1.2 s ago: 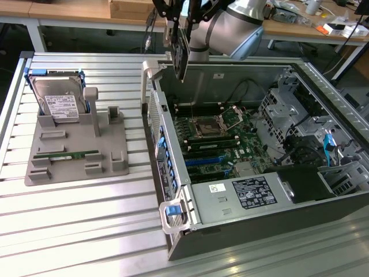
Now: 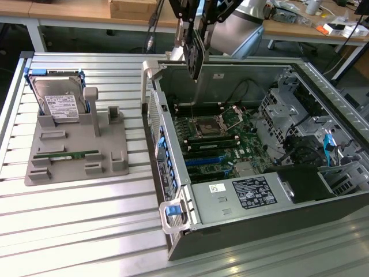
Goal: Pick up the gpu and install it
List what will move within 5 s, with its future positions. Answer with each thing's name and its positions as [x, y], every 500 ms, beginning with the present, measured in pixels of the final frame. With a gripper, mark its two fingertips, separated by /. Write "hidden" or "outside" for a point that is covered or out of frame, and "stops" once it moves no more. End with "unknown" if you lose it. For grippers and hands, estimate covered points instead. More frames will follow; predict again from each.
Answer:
black graphics card: [192, 50] [196, 50] [199, 50] [203, 50] [206, 50] [210, 50] [213, 50] [216, 51] [218, 53] [220, 55] [223, 60]
gripper: [200, 42]/[191, 42] [204, 42]/[195, 42] [208, 43]/[199, 42] [211, 43]/[202, 42] [214, 43]/[205, 42] [217, 43]/[208, 43] [220, 43]/[211, 43] [223, 43]/[215, 43] [226, 44]/[217, 43] [227, 49]/[219, 49] [229, 53]/[220, 53]

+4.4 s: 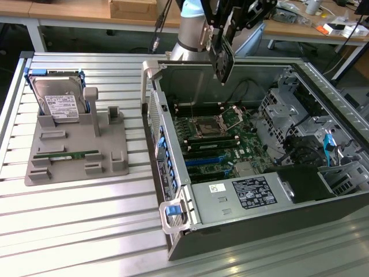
black graphics card: [220, 54] [222, 59] [224, 64] [227, 69] [231, 73] [234, 78] [237, 81] [240, 84] [243, 86] [245, 88] [247, 89]
gripper: [227, 47]/[218, 47] [228, 52]/[220, 52] [231, 58]/[223, 57] [235, 63]/[227, 63] [238, 68]/[230, 68] [242, 73]/[234, 73] [245, 76]/[237, 76] [249, 79]/[241, 79] [252, 81]/[244, 81] [254, 85]/[247, 85] [254, 85]/[247, 85]

